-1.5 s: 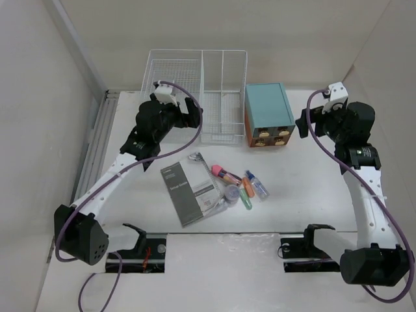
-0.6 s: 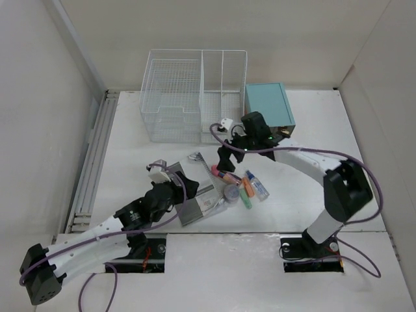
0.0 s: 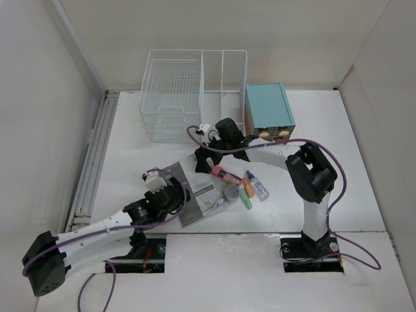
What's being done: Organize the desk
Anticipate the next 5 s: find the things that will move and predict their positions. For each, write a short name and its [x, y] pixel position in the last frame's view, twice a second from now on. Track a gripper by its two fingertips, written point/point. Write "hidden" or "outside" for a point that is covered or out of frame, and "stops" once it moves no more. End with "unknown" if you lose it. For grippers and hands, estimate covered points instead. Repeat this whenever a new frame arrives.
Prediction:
grey setup guide booklet: [193, 189] [196, 189] [198, 188] [201, 186] [204, 171] [209, 156] [223, 143] [237, 102] [241, 75] [232, 66] [237, 67]
small clear round jar: [231, 194] [235, 192] [238, 191] stops
clear spray bottle with blue cap: [258, 185] [262, 183] [266, 180] [271, 178] stops
robot's left gripper: [171, 199]/[187, 190] [172, 201]/[189, 192] [172, 199]/[190, 189] [189, 190]/[191, 190] [192, 170]/[195, 170] [199, 163]/[202, 165] [210, 143]/[213, 145] [234, 100]/[237, 101] [234, 86]/[238, 86] [225, 77]/[228, 77] [231, 79]/[234, 79]
robot's right gripper: [196, 170]/[204, 157] [199, 172]/[199, 172] [202, 165]/[202, 164] [202, 168]/[202, 167] [205, 155]/[208, 143] [222, 144]/[219, 127] [245, 108]/[259, 85] [301, 99]/[301, 99] [309, 102]/[309, 102] [306, 104]/[306, 104] [301, 107]/[301, 107]

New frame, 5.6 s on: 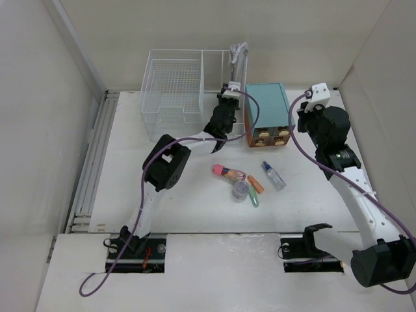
grey setup guide booklet: [237, 74] [234, 82] [232, 89] [231, 95] stops
clear drawer with gold handle: [264, 132] [264, 132] [264, 132] [264, 132] [264, 132] [264, 132] [264, 132] [264, 135] [265, 140] stops
robot's left gripper: [230, 86]/[233, 87] [226, 95]/[230, 95] [216, 90]/[240, 93] [232, 111]/[242, 112] [207, 163]/[230, 162] [217, 175]/[242, 178] [236, 179]/[260, 188] [235, 186]/[258, 196] [231, 188]/[255, 198] [225, 185]/[248, 194] [234, 186]/[247, 192]
robot's right gripper: [299, 109]/[299, 109] [298, 109]/[298, 109] [296, 110]/[298, 109] [276, 127]/[280, 126] [256, 141]/[264, 142] [257, 136]/[266, 139] [258, 133]/[264, 136] [259, 138]/[265, 140] [262, 150]/[268, 152] [262, 153]/[268, 154] [257, 156]/[269, 157]

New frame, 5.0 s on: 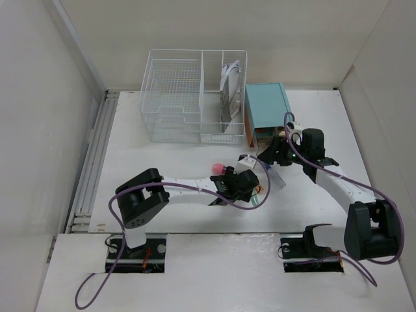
pink-capped tube of pens: [229, 172] [228, 177] [224, 185] [222, 188] [224, 185] [226, 182] [227, 180] [225, 184] [224, 185] [227, 178] [228, 177]
clear drawer with gold handle: [266, 142] [266, 142] [266, 142] [266, 142] [266, 142] [266, 142] [266, 142] [266, 141] [266, 139] [264, 134] [264, 132]
clear drawer with gold handle: [283, 131] [283, 131] [283, 131] [283, 131] [283, 131] [283, 131] [283, 131] [283, 131] [284, 131] [285, 135] [287, 141]
robot's left gripper: [234, 186]/[247, 192] [242, 168]/[257, 173] [253, 126]/[268, 130] [260, 127]/[274, 132] [256, 131]/[275, 138] [265, 132]/[267, 133] [261, 158]/[270, 162] [258, 157]/[269, 162] [256, 152]/[267, 156] [253, 143]/[265, 147] [252, 135]/[263, 137]
robot's right gripper: [257, 157]/[269, 157] [266, 157]/[271, 156] [288, 141]/[288, 141] [292, 140]/[292, 140] [293, 141]/[293, 141] [296, 141]/[296, 141] [281, 137]/[290, 142] [277, 128]/[284, 134] [278, 131]/[282, 135] [281, 143]/[286, 146] [284, 153]/[289, 155]

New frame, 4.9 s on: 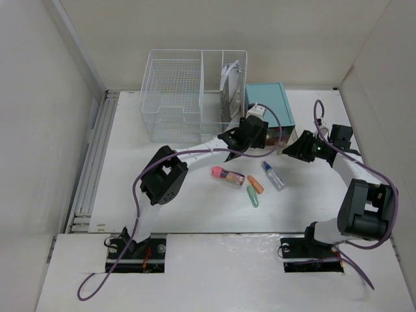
pink-capped tube of pens: [228, 175] [226, 180] [223, 187] [224, 184] [227, 178] [227, 179] [226, 180] [228, 180] [242, 159] [275, 109] [280, 120]
robot's left gripper: [251, 136]/[263, 139] [251, 133]/[264, 136] [250, 148]/[271, 156] [237, 165]/[244, 166] [205, 196]/[222, 191] [197, 203]/[213, 198] [197, 203]/[213, 198] [198, 203]/[214, 199] [201, 202]/[218, 199] [206, 202]/[222, 200] [207, 202]/[224, 199]
robot's right gripper: [284, 152]/[289, 154] [283, 156]/[291, 159] [282, 167]/[291, 169] [276, 149]/[280, 145] [234, 175]/[239, 157] [227, 181]/[234, 163] [225, 185]/[229, 172] [227, 185]/[230, 175] [235, 160]/[240, 151] [276, 113]/[285, 107] [279, 132]/[288, 127]

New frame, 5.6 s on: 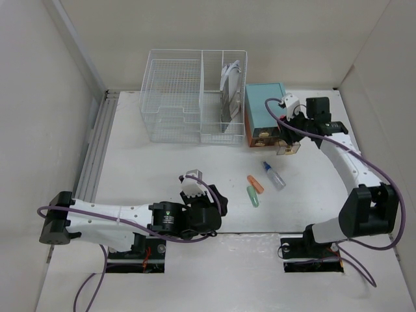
pink-capped tube of pens: [285, 132] [284, 136] [283, 137] [284, 137] [284, 137] [285, 141] [286, 145] [285, 147] [285, 146] [285, 140] hidden
clear drawer with gold handle: [287, 141] [287, 142] [287, 144] [287, 144] [287, 144] [286, 148] [287, 152] [288, 154] [288, 152] [286, 141] [283, 131]
robot's left gripper: [209, 201]/[226, 199] [209, 201]/[226, 199] [209, 201]/[226, 199] [208, 202]/[225, 200] [207, 202]/[223, 201] [206, 202]/[223, 201] [208, 202]/[224, 201] [212, 202]/[228, 201] [231, 188]/[245, 188] [241, 193]/[260, 195] [245, 168]/[262, 166]
robot's right gripper: [281, 137]/[290, 131] [280, 142]/[288, 136] [282, 141]/[293, 132] [298, 145]/[303, 137] [294, 155]/[295, 148] [292, 155]/[292, 155] [295, 166]/[296, 157] [299, 154]/[299, 154] [298, 170]/[298, 170] [293, 151]/[293, 151] [288, 135]/[288, 135]

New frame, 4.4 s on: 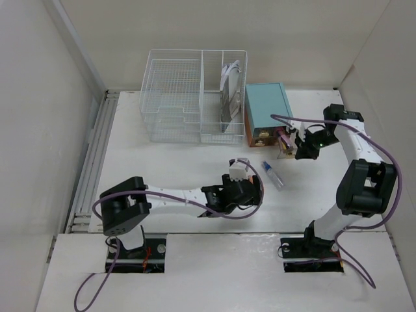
clear drawer with gold handle: [287, 144] [283, 131] stops
clear drawer with gold handle: [260, 142] [260, 142] [260, 142] [260, 142] [260, 142] [260, 142] [260, 142] [260, 143] [261, 143] [261, 146] [261, 150]
robot's left gripper: [241, 191]/[261, 193] [243, 174]/[262, 173] [250, 164]/[264, 160] [257, 153]/[266, 145] [255, 149]/[260, 143] [256, 148]/[261, 141] [260, 145]/[261, 141] [261, 145]/[262, 142] [260, 146]/[261, 144] [262, 154]/[263, 151] [262, 159]/[264, 157]
robot's right gripper: [295, 158]/[295, 158] [288, 138]/[288, 138] [287, 134]/[287, 134] [288, 140]/[292, 130] [292, 144]/[297, 134] [290, 161]/[299, 142] [298, 166]/[303, 156] [289, 174]/[294, 159] [279, 176]/[284, 159] [276, 173]/[283, 157] [271, 179]/[278, 163]

